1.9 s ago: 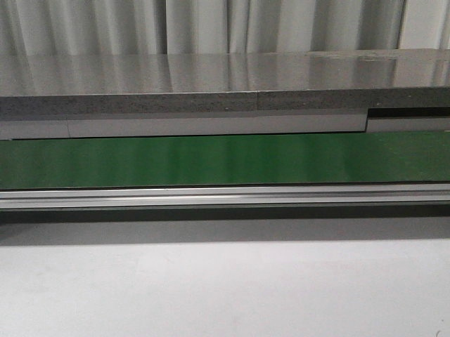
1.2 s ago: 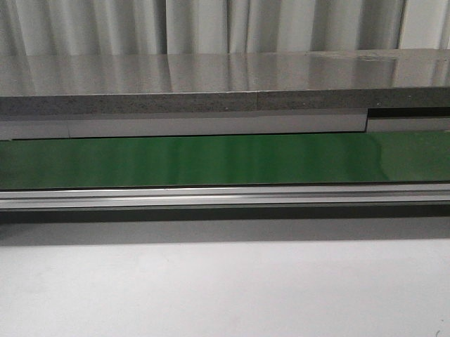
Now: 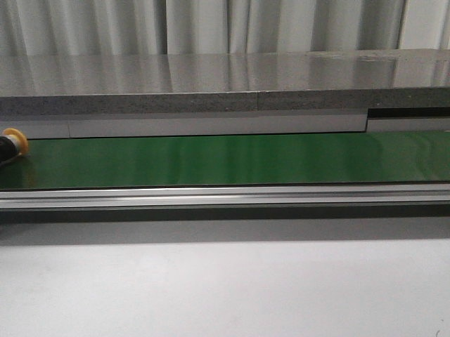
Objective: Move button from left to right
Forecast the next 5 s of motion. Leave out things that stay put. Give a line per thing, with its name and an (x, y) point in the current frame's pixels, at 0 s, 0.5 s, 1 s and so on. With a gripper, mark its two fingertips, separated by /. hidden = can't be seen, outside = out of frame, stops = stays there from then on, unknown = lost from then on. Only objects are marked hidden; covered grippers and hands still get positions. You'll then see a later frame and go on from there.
yellow push button with black body: (0, 152) (22, 154) (55, 153) (88, 153) (121, 153) (153, 152) (186, 151) (218, 151) (251, 150) (283, 150) (316, 148)
robot's right gripper: outside outside outside outside outside outside outside outside outside (446, 87)/outside (385, 85)/(448, 96)

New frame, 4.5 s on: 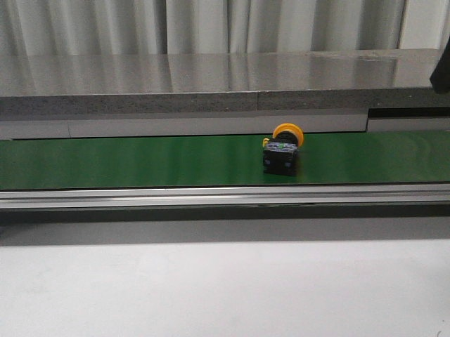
yellow push button with black body: (283, 150) (316, 148) (350, 147) (373, 132) (380, 104) hidden hidden hidden hidden hidden hidden
robot's right gripper: (446, 87)/outside (385, 85)/(448, 96) (333, 129)/(383, 133) (337, 159)/(372, 159) (362, 95)/(394, 94) outside outside outside outside outside outside

